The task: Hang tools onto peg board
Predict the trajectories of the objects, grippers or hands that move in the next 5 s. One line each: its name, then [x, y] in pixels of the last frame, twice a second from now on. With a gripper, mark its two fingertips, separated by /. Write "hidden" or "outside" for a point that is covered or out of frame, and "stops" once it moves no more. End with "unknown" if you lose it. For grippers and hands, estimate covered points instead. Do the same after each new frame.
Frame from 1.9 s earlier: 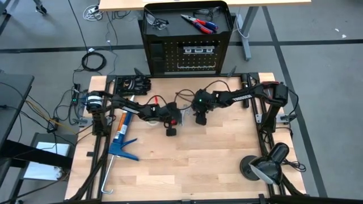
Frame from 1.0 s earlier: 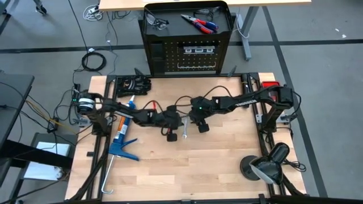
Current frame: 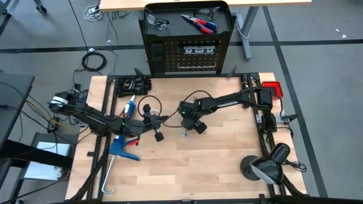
silver combination wrench: [185, 127] [185, 125] [185, 123] [185, 121] [184, 119] [183, 117] [183, 110] [182, 105] [183, 107] [184, 109] [186, 108]
robot's left gripper: [168, 117]/[168, 117] [167, 116]/[167, 116] [167, 118]/[167, 118] [167, 120]/[168, 122] [176, 120]/[177, 126] [180, 119]/[180, 120] [177, 116]/[177, 116] [175, 110]/[175, 110] [176, 111]/[176, 111] [175, 110]/[176, 110] [173, 105]/[177, 111]
robot's right gripper: [189, 127]/[183, 121] [188, 127]/[186, 125] [188, 123]/[187, 123] [188, 119]/[188, 119] [189, 118]/[189, 117] [189, 118]/[189, 117] [190, 117]/[189, 110] [185, 118]/[184, 112] [183, 109]/[183, 103] [183, 106]/[183, 105] [183, 102]/[183, 101]

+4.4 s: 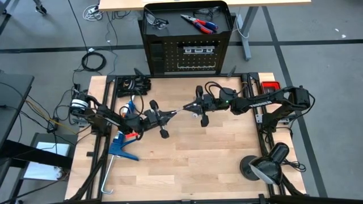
silver combination wrench: [183, 109] [185, 108] [187, 107] [189, 107] [188, 103] [186, 95] [187, 95] [187, 95] [187, 95] [190, 81] [198, 68]
robot's left gripper: [176, 111]/[176, 111] [172, 104]/[176, 110] [181, 109]/[184, 115] [189, 106]/[191, 111] [188, 105]/[188, 105] [187, 97]/[187, 97] [190, 98]/[190, 98] [190, 97]/[190, 97] [189, 97]/[189, 97] [183, 85]/[187, 91] [184, 87]/[188, 94]
robot's right gripper: [183, 107]/[183, 106] [183, 102]/[183, 101] [186, 107]/[186, 106] [187, 109]/[187, 108] [187, 104]/[187, 102] [195, 100]/[195, 96] [195, 104]/[195, 99] [188, 103]/[188, 97] [185, 101]/[185, 100] [187, 92]/[187, 92] [196, 76]/[196, 75]

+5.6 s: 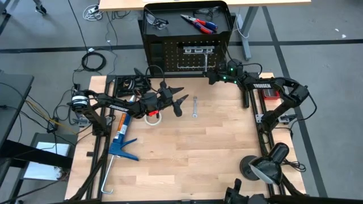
robot's left gripper: [184, 88]/[188, 95] [184, 88]/[188, 95] [184, 88]/[188, 95] [184, 88]/[188, 95] [184, 88]/[188, 95] [185, 91]/[189, 98] [188, 96]/[190, 104] [189, 98]/[191, 106] [188, 95]/[191, 103] [185, 92]/[187, 99] [177, 90]/[180, 96]
robot's right gripper: [203, 72]/[203, 72] [204, 73]/[205, 73] [204, 74]/[205, 74] [205, 77]/[207, 76] [205, 80]/[207, 79] [200, 89]/[202, 87] [194, 101]/[196, 97] [191, 102]/[195, 100] [193, 102]/[196, 100] [197, 104]/[200, 101] [190, 107]/[194, 104]

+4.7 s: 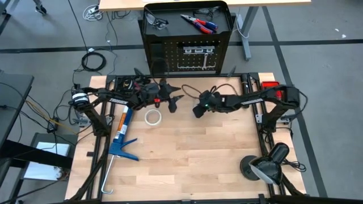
white tape roll: [153, 117] [153, 117] [153, 117] [153, 117] [153, 117] [153, 117] [153, 117] [153, 117] [153, 117] hidden [159, 92]
robot's left gripper: [181, 89]/[184, 96] [175, 90]/[178, 96] [161, 83]/[165, 89] [150, 80]/[155, 85] [149, 80]/[154, 85] [153, 85]/[157, 91] [162, 94]/[165, 100] [156, 109]/[159, 115] [154, 118]/[156, 125] [157, 121]/[158, 127] [160, 105]/[160, 105]
robot's right gripper: [197, 105]/[201, 102] [182, 107]/[186, 103] [169, 117]/[171, 112] [161, 122]/[162, 117] [159, 124]/[159, 117] [168, 113]/[169, 105] [185, 108]/[185, 101] [196, 101]/[197, 94] [197, 99]/[198, 92] stops

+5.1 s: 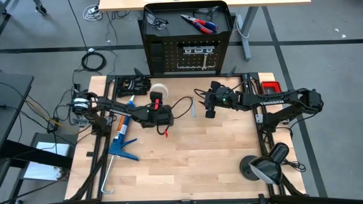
white tape roll: [159, 92] [157, 80] [156, 68] [155, 59] stops
robot's left gripper: [160, 98]/[160, 98] [157, 77]/[157, 78] [157, 68]/[157, 68] [158, 68]/[158, 68] [159, 68]/[159, 69] [158, 70]/[160, 77] [176, 97]/[178, 102] [176, 88]/[179, 92] [175, 90]/[177, 94] stops
robot's right gripper: [199, 101]/[200, 94] [199, 103]/[200, 95] [199, 103]/[200, 95] [198, 103]/[199, 96] [199, 104]/[200, 96] [199, 104]/[200, 97] [196, 102]/[198, 95] [187, 103]/[191, 98] [190, 103]/[194, 99] [190, 106]/[194, 103] [190, 108]/[191, 107]

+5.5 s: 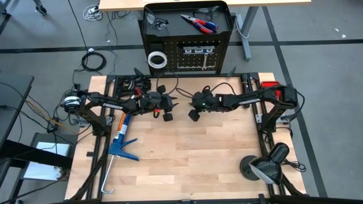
robot's left gripper: [177, 98]/[178, 103] [177, 98]/[178, 103] [184, 97]/[185, 101] [187, 93]/[189, 97] [187, 96]/[188, 100] [184, 99]/[184, 104] [183, 99]/[182, 106] [181, 101]/[180, 107] [182, 103]/[180, 108] [183, 102]/[181, 106] [182, 103]/[182, 104]
robot's right gripper: [191, 105]/[191, 105] [198, 102]/[202, 98] [206, 97]/[208, 95] [207, 98]/[207, 98] [206, 101]/[206, 101] [203, 101]/[203, 101] [201, 102]/[201, 101] [199, 104]/[199, 104] [202, 106]/[202, 105] [199, 107]/[199, 107] [199, 108]/[199, 108]

